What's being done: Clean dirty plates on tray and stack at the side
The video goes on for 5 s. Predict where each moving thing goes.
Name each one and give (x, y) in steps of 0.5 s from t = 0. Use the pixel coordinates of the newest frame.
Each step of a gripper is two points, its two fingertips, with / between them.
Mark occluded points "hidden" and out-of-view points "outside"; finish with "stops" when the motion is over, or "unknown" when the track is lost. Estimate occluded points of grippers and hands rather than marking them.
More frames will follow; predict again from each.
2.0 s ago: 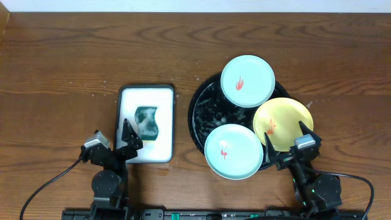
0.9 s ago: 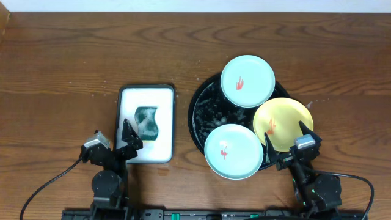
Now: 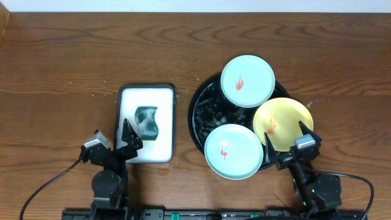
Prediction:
robot's left gripper: (100, 132)/(126, 121) (100, 132)/(126, 121) (100, 132)/(126, 121) (108, 125)/(136, 119) (108, 106)/(139, 96) (127, 117)/(149, 110) (139, 125)/(151, 122) (135, 126)/(152, 123) (137, 124)/(150, 121) (145, 126)/(147, 125) (136, 128)/(153, 124)
robot's right gripper: (266, 133)/(298, 123) (266, 133)/(298, 123) (266, 133)/(298, 123) (267, 134)/(302, 119) (262, 119)/(294, 101) (244, 108)/(267, 98) (244, 107)/(265, 97) (244, 107)/(265, 98) (244, 108)/(265, 99) stops

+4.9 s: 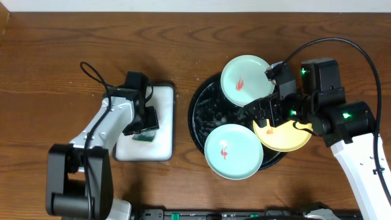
green and yellow sponge: (145, 127) (144, 128) (144, 130) (143, 131) (142, 132) (140, 116) (149, 103) (161, 93) (185, 89) (212, 90) (216, 94)
mint green plate: (247, 81) (247, 81) (247, 81) (247, 81) (247, 81) (247, 81) (247, 81) (246, 82) (235, 94) (231, 98) (231, 98)
robot's left gripper: (136, 130)/(154, 126) (139, 126)/(154, 122) (136, 130)/(153, 127) (135, 125)/(152, 121) (144, 126)/(145, 125) (140, 109)/(141, 109) (151, 90)/(153, 89) (161, 83)/(163, 83) (184, 74)/(186, 74) (222, 87)/(224, 87) (216, 96)/(217, 96)
robot's right gripper: (246, 108)/(268, 99) (246, 109)/(268, 100) (246, 109)/(268, 100) (246, 110)/(268, 102) (246, 111)/(268, 102) (259, 86)/(280, 81) (275, 76)/(290, 77) (267, 84)/(270, 84) (257, 99)/(257, 99) stops

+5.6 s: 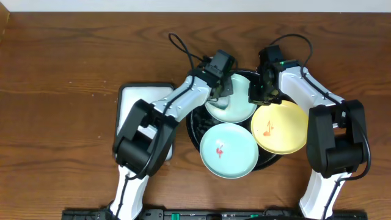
green and yellow sponge: (221, 98) (238, 104) (225, 102) (218, 99) (232, 103) (225, 107) (210, 96) (180, 91) (146, 104) (141, 126) (141, 126)
mint green plate: (231, 98) (233, 98) (232, 98) (230, 98) (230, 98) (229, 100) (229, 101) (229, 101) (232, 98) (239, 92) (242, 89)
mint green plate: (229, 151) (227, 150) (228, 151) (223, 150) (221, 149) (222, 152) (222, 153) (222, 153) (224, 153) (229, 155) (229, 155)
robot's left gripper: (224, 89)/(226, 89) (244, 97)/(245, 97) (228, 99)/(229, 99) (210, 91)/(212, 90) (239, 94)/(240, 94) (224, 104)/(226, 104) (211, 85)/(213, 85) (188, 80)/(190, 81) (138, 100)/(140, 99) (134, 114)/(144, 111) (131, 115)/(146, 110)
robot's right gripper: (256, 102)/(256, 102) (258, 103)/(258, 103) (257, 102)/(257, 102) (255, 102)/(255, 102) (255, 104)/(255, 104) (255, 104)/(255, 104) (255, 104)/(255, 104) (255, 105)/(255, 105) (254, 101)/(254, 101) (267, 78)/(267, 78) (262, 73)/(262, 73)

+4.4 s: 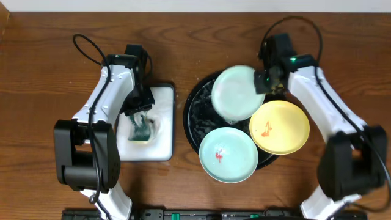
mint green plate: (238, 93) (242, 90) (242, 88) (243, 90) (245, 93) (249, 94) (248, 91) (248, 86) (246, 80) (243, 75) (242, 76)
robot's right gripper: (263, 85)/(263, 85) (263, 75)/(263, 75) (253, 72)/(253, 72) (250, 72)/(250, 72) (251, 71)/(251, 71) (244, 73)/(244, 73) (241, 68)/(241, 68) (241, 67)/(241, 67) (240, 62)/(240, 62) (240, 59)/(240, 59) (244, 61)/(244, 61)

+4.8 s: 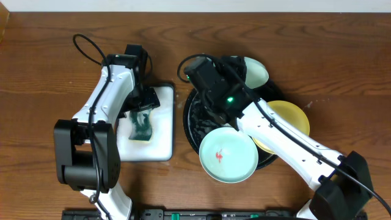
mint green plate: (242, 74) (243, 78) (272, 82) (319, 86) (344, 100) (342, 114) (343, 111) stops
yellow plate: (279, 127) (279, 127) (279, 127) (279, 127) (279, 127) (279, 127) (279, 127) (279, 127) (275, 117) (256, 101) (242, 101)
robot's right gripper: (242, 59)/(242, 59) (249, 60)/(249, 60) (259, 68)/(259, 68) (352, 78)/(352, 78) (378, 121)/(378, 121) (364, 120)/(373, 131) (309, 99)/(322, 103) (301, 127)/(313, 129) (305, 127)/(305, 127) (280, 96)/(280, 96) (262, 106)/(270, 109)

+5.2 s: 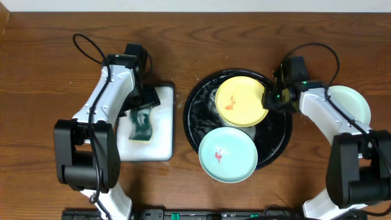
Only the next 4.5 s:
green and yellow sponge: (141, 126) (141, 126) (141, 126) (140, 127) (140, 126) (155, 115) (212, 94) (237, 105) (230, 103) (239, 103)
robot's left gripper: (127, 115)/(151, 107) (127, 115)/(151, 108) (127, 114)/(151, 107) (133, 122)/(151, 118) (140, 123)/(142, 122) (148, 105)/(150, 105) (225, 86)/(227, 86) (237, 100)/(239, 100) (230, 96)/(232, 96) (249, 101)/(251, 101)

